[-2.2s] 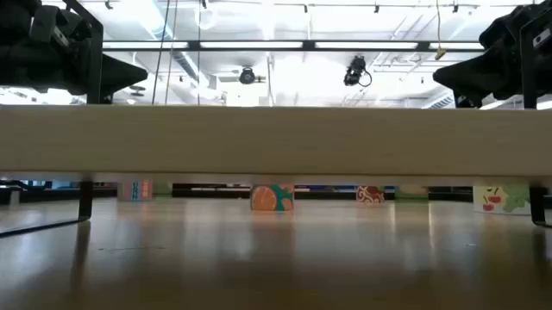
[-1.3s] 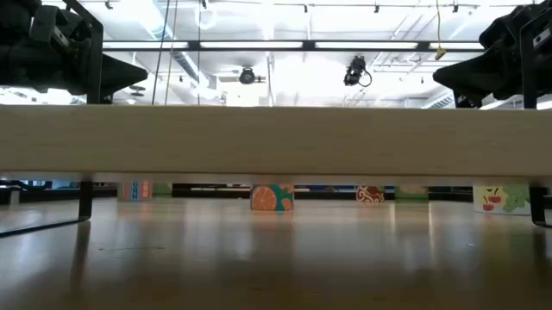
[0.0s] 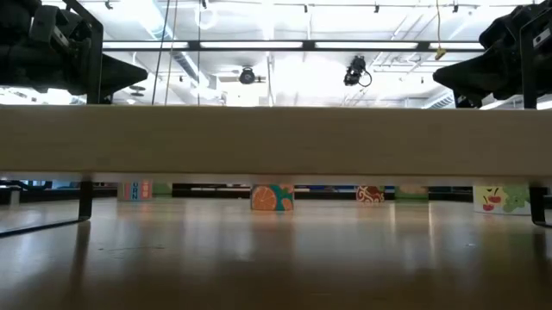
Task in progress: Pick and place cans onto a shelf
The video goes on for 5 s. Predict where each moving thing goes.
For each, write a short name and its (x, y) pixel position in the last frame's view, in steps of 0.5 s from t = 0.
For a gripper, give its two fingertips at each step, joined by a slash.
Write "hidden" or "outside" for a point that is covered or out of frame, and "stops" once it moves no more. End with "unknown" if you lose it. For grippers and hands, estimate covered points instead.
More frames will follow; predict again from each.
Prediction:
white mixed fruit can: (502, 182) (502, 182) (502, 182) (502, 182) (502, 182) (502, 182) (500, 182) hidden (370, 74) (364, 22) (393, 44)
right gripper: (434, 73)/(433, 78) (428, 75)/(427, 80) (430, 46)/(429, 53) (435, 72)/(455, 78) (441, 113)/(485, 117) (446, 154)/(516, 157) (464, 175)/(520, 177) (432, 151)/(482, 154) (360, 83)/(411, 90) (331, 13)/(398, 15) (346, 56)/(430, 48)

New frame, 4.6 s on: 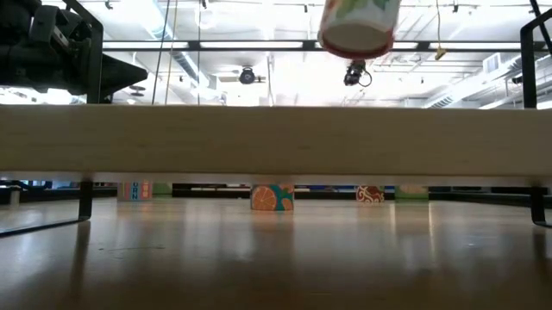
white mixed fruit can: (362, 9) (400, 53) (384, 73) (386, 82) (389, 92) (391, 97) stops
left gripper: (147, 72)/(147, 77) (147, 72)/(147, 77) (147, 72)/(147, 77) (147, 67)/(147, 72) (147, 61)/(147, 67) (147, 55)/(148, 65) (146, 48)/(150, 68) (147, 50)/(150, 74) (149, 53)/(151, 81) stops
right gripper: (328, 0)/(398, 0) (350, 71)/(438, 60) (332, 87)/(423, 76) (330, 64)/(410, 62) (328, 42)/(397, 47) (330, 58)/(389, 66) (338, 131)/(390, 133) (342, 151)/(391, 152) (345, 171)/(391, 172) (349, 180)/(384, 180) (341, 150)/(372, 152)

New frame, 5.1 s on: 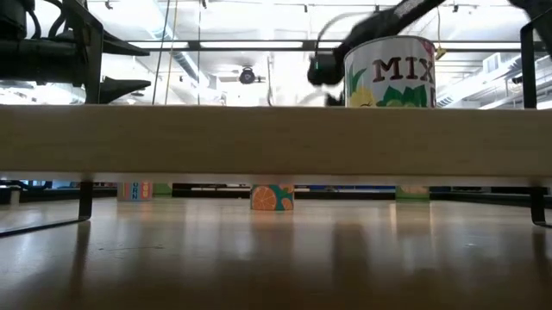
yellow and pink swirl can: hidden (281, 0) hidden hidden (424, 0) (459, 17) (483, 41) (479, 38) stops
left gripper: (149, 53)/(151, 84) (149, 55)/(151, 82) (147, 42)/(151, 73) (144, 30)/(150, 63) (145, 28)/(151, 60) (147, 28)/(152, 60) (147, 30)/(152, 62) (146, 27)/(151, 59) (145, 24)/(151, 56) stops
right gripper: (338, 142)/(370, 145) (261, 0)/(303, 0) outside outside outside (373, 23)/(526, 17) (379, 20)/(550, 17) outside outside outside outside

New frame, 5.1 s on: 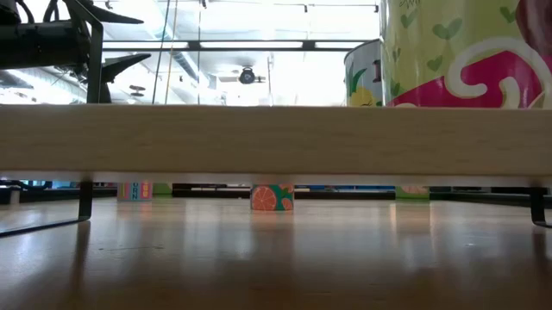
right gripper: outside outside outside outside outside (246, 74)/(279, 94) (248, 116)/(289, 132) (239, 163)/(298, 172) (243, 179)/(292, 183) (244, 171)/(292, 176) (257, 105)/(306, 110)

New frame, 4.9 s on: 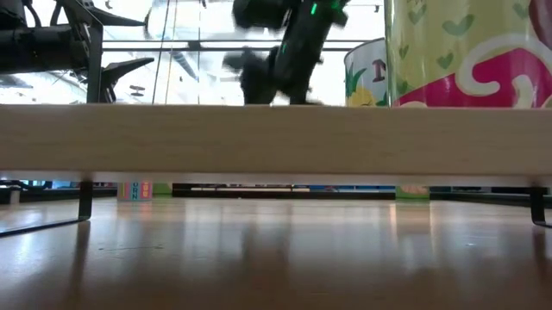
right gripper: (247, 139)/(294, 146) (288, 0)/(342, 0) outside outside outside outside outside outside outside outside outside

